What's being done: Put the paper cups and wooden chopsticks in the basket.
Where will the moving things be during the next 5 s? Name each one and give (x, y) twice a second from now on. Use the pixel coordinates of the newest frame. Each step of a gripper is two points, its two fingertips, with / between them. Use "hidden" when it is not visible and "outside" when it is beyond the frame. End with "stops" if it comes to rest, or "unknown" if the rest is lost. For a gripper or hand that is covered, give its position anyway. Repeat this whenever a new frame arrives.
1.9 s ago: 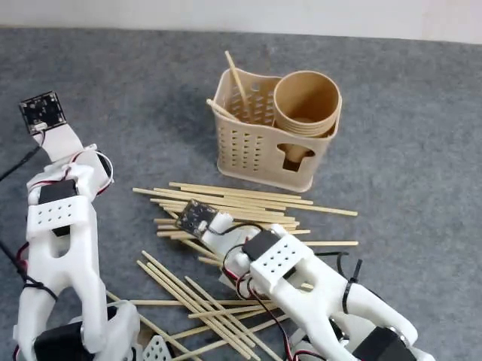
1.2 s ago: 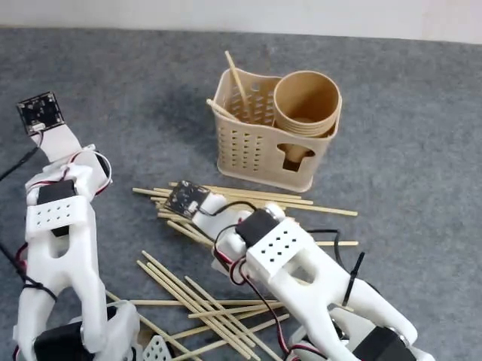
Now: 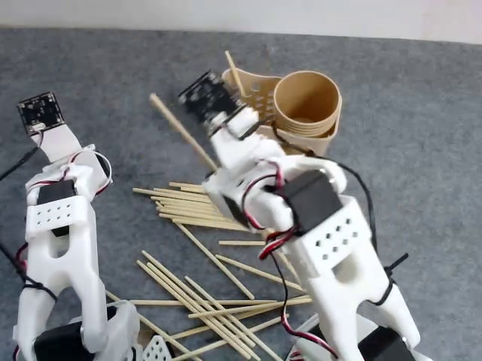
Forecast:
wooden chopstick: (212, 165) (205, 126) (222, 97) (238, 68) (251, 49) (249, 74) (247, 103) stops
wooden chopstick: (216, 170) (208, 134) (223, 104) (239, 74) (250, 54) (248, 76) (245, 105) stops
wooden chopstick: (271, 244) (273, 277) (273, 274) (274, 271) (274, 269) (274, 269) (274, 269) (274, 269) (274, 269) (272, 271) (268, 275)
right gripper: (212, 174)/(221, 168) (200, 129)/(212, 123) (216, 84)/(229, 79) (232, 39)/(246, 36) (245, 8)/(259, 6) (244, 32)/(258, 30) (250, 58)/(271, 50) (246, 137)/(268, 127) (239, 210)/(259, 198) (238, 246)/(257, 234) (241, 260)/(256, 248)

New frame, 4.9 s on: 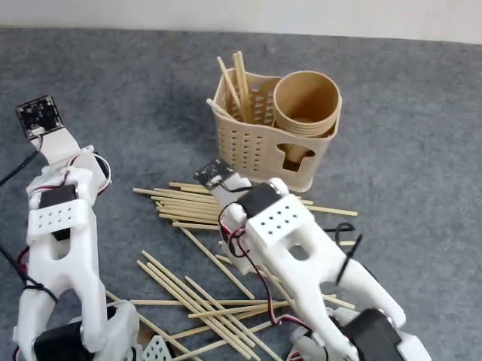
wooden chopstick: (269, 275) (264, 274) (247, 248) (235, 249) (236, 256) (240, 263) (241, 268) (237, 267) (230, 248) (224, 208) (224, 155)
wooden chopstick: (288, 243) (288, 243) (288, 243) (288, 243) (288, 243) (288, 243) (286, 251) (281, 273) (279, 281) stops
right gripper: (241, 261)/(258, 248) (243, 256)/(251, 249) (234, 238)/(240, 233) (227, 247)/(235, 239) (230, 259)/(240, 249) (236, 270)/(247, 258) (238, 276)/(249, 264) (237, 273)/(244, 265) (233, 256)/(239, 250) (227, 218)/(235, 212) (222, 161)/(232, 157)

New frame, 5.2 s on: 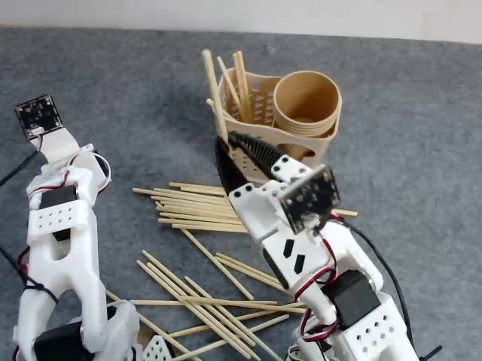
wooden chopstick: (224, 134) (231, 100) (254, 68) (255, 83) (257, 99) (262, 106) (270, 106) stops
wooden chopstick: (209, 253) (209, 253) (209, 253) (209, 253) (209, 253) (209, 253) (209, 253) (209, 253) (213, 253) (220, 248) (222, 231)
wooden chopstick: (279, 281) (279, 281) (279, 281) (279, 281) (279, 281) (279, 281) (279, 281) (279, 281) (286, 281) stops
wooden chopstick: (277, 287) (277, 287) (277, 287) (277, 287) (277, 287) (277, 287) (277, 287) (277, 287) (283, 287) (287, 285) (287, 285)
right gripper: (219, 138)/(230, 135) (225, 98)/(237, 95) (248, 66)/(258, 67) (243, 99)/(258, 96) (238, 132)/(258, 125) (225, 179)/(246, 169) (208, 236)/(226, 222) (209, 269)/(224, 253) (213, 260)/(227, 246) (220, 254)/(225, 248) (222, 238)/(228, 232)

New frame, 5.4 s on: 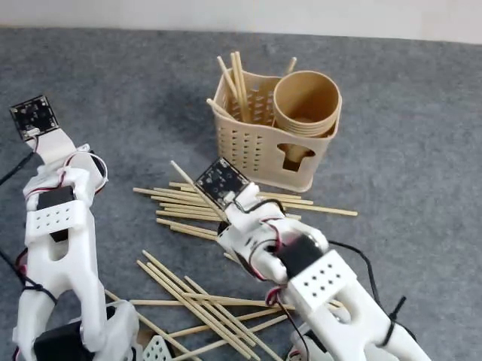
wooden chopstick: (224, 217) (220, 197) (219, 170) (231, 117) (262, 81) (252, 88) (243, 96) (240, 105) stops
right gripper: (223, 225)/(230, 219) (217, 202)/(226, 198) (214, 173)/(224, 169) (225, 119)/(237, 115) (255, 77)/(268, 74) (247, 66)/(262, 61) (241, 65)/(257, 58) (239, 107)/(257, 99) (231, 173)/(249, 165) (226, 203)/(242, 193) (221, 234)/(234, 221)

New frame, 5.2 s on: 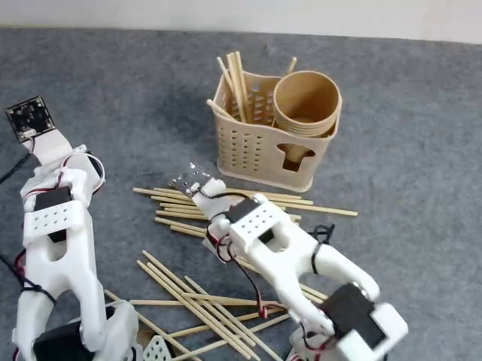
wooden chopstick: (223, 236) (222, 234) (219, 230) (212, 215) (203, 182) (208, 125) (240, 65) (246, 58) (243, 81) (238, 108) (238, 108)
wooden chopstick: (239, 244) (236, 246) (233, 249) (225, 236) (216, 206) (220, 153) (241, 90) (247, 79) (252, 105) (258, 137) (258, 137)
right gripper: (219, 246)/(231, 232) (220, 245)/(230, 233) (219, 241)/(226, 233) (212, 226)/(221, 218) (199, 190)/(211, 183) (201, 130)/(216, 125) (231, 66)/(249, 62) (237, 54)/(253, 54) (231, 87)/(247, 82) (222, 128)/(240, 117) (218, 224)/(235, 213)

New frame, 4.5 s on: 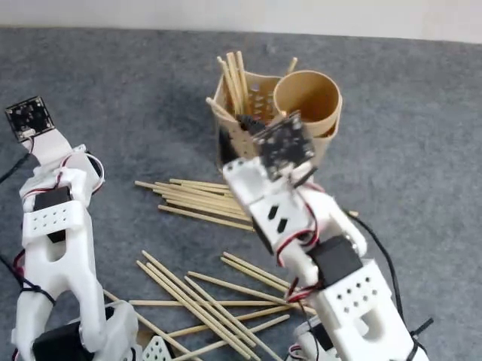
wooden chopstick: (286, 284) (286, 284) (286, 284) (286, 284) (287, 283) (287, 282) (289, 280) (290, 278) (292, 276) (290, 278) (288, 280)
wooden chopstick: (284, 289) (284, 289) (284, 289) (284, 289) (284, 287) (285, 286) (286, 284) (287, 282) (288, 280) (287, 283) (285, 287)
right gripper: (222, 128)/(240, 117) (218, 224)/(235, 213) (232, 255)/(247, 243) (247, 275)/(260, 262) (255, 278)/(265, 267) (258, 275)/(265, 267) (260, 273)/(266, 266) (261, 271)/(268, 263) (263, 269)/(270, 261) (260, 272)/(268, 262) (257, 275)/(266, 263)

